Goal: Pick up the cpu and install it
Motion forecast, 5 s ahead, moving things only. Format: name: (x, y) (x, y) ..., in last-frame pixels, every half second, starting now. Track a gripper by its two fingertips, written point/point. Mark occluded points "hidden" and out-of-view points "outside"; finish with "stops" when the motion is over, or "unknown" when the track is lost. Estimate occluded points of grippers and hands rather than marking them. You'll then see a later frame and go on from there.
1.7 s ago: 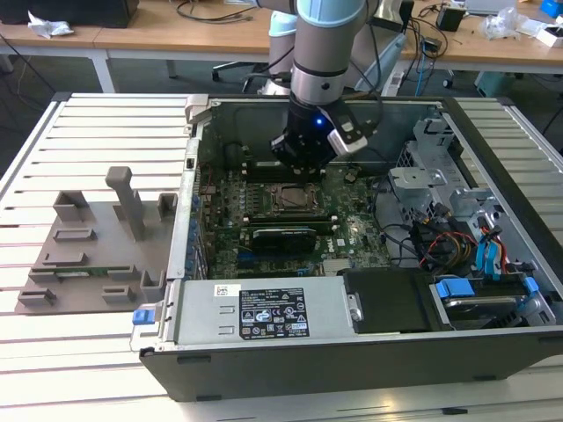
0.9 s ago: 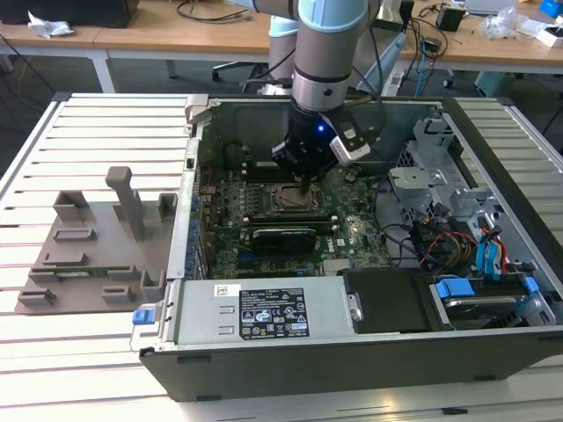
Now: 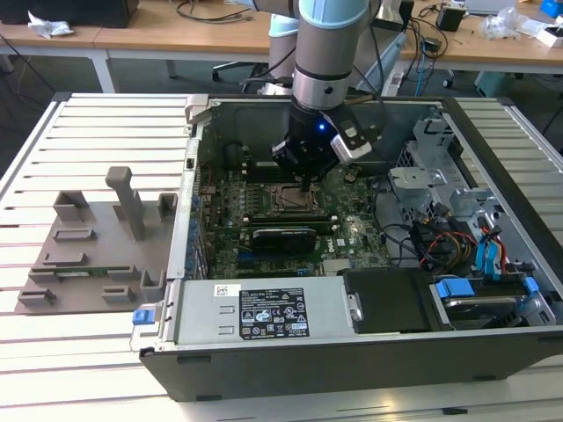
gripper: (303, 194)/(303, 194) (303, 193)/(303, 193) (304, 192)/(303, 192) (304, 191)/(304, 191) (305, 189)/(304, 189) (305, 185)/(305, 185) (306, 180)/(306, 180) (307, 177)/(307, 177) (308, 173)/(307, 173) stops

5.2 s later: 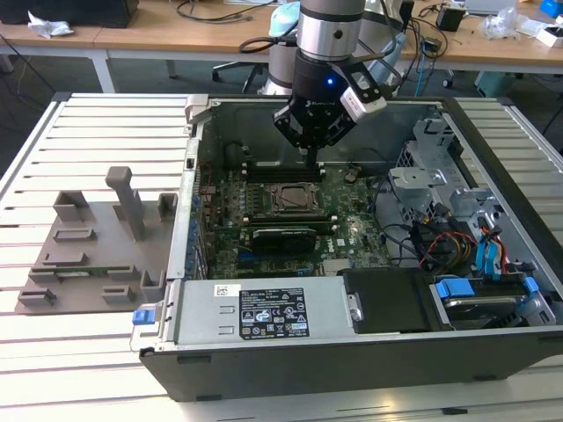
gripper: (308, 171)/(308, 171) (308, 171)/(308, 171) (308, 173)/(308, 173) (309, 177)/(309, 177) (310, 179)/(309, 179) (310, 180)/(309, 180) (310, 180)/(309, 180) (309, 175)/(309, 175) (309, 177)/(309, 177) (310, 180)/(309, 180) (310, 182)/(310, 182)

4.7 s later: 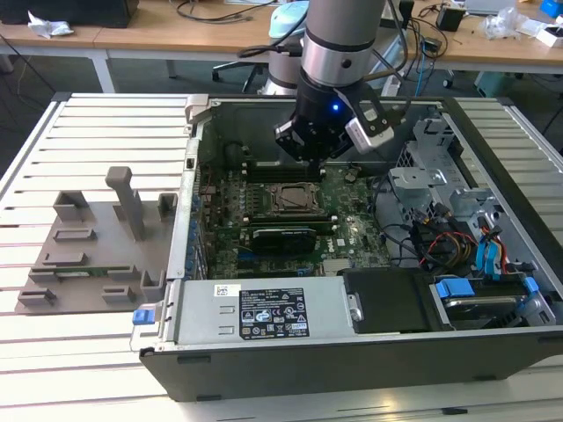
gripper: (310, 181)/(310, 181) (310, 183)/(310, 183) (311, 185)/(310, 185) (311, 186)/(310, 186) (311, 187)/(310, 187) (310, 187)/(310, 188) (310, 188)/(310, 188) (310, 189)/(310, 189) (305, 202)/(305, 202) (300, 206)/(300, 206) (285, 212)/(284, 212)

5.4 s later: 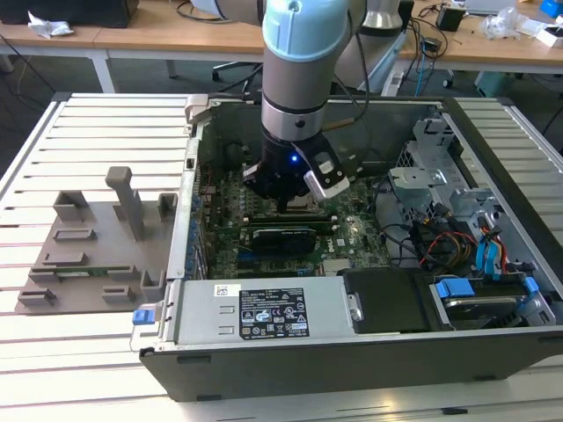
gripper: (280, 216)/(279, 216) (273, 220)/(273, 220) (271, 220)/(271, 220) (270, 218)/(270, 218) (270, 219)/(270, 219) (270, 215)/(270, 215) (274, 215)/(273, 215) (284, 213)/(283, 213) (291, 208)/(291, 208) (293, 203)/(293, 203) (294, 202)/(294, 202)

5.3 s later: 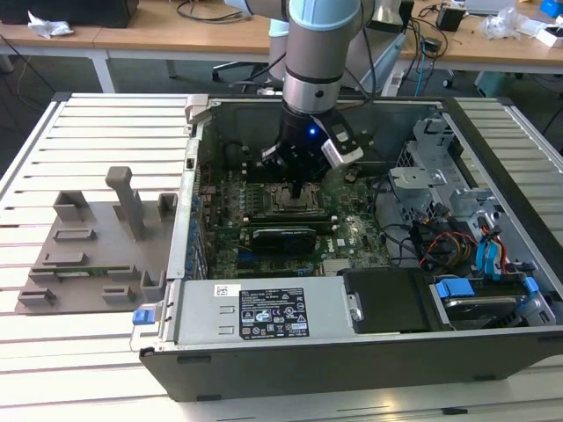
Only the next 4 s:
gripper: (294, 200)/(294, 200) (295, 198)/(294, 198) (295, 194)/(295, 194) (296, 192)/(295, 192) (296, 188)/(296, 189) (297, 184)/(297, 184) (298, 181)/(297, 181) (298, 175)/(298, 175) (299, 170)/(299, 170)

